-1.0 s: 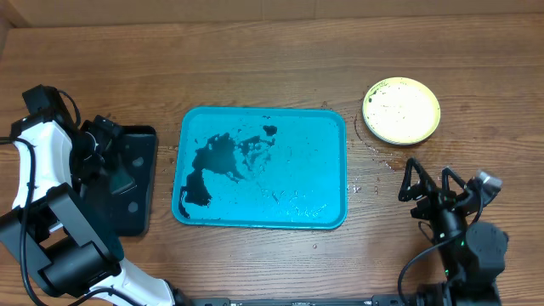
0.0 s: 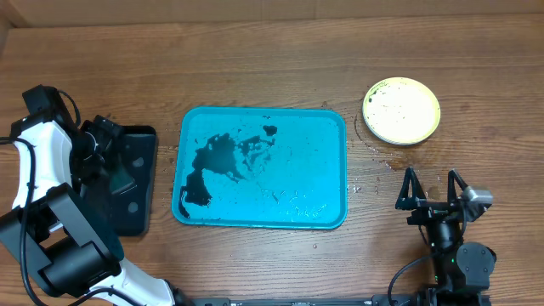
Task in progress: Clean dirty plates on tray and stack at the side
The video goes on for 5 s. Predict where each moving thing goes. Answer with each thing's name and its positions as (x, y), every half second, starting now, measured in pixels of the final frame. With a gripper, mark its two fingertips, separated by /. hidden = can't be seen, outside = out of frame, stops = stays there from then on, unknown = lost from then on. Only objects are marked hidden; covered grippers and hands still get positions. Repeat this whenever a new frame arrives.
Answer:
robot's left gripper: (100, 174)/(119, 138) (100, 174)/(119, 138) (100, 174)/(119, 138) (103, 178)/(123, 143) (106, 141)/(138, 115) (144, 138)/(186, 130) (162, 151)/(205, 158) (163, 166)/(206, 172) (162, 175)/(206, 179) stops

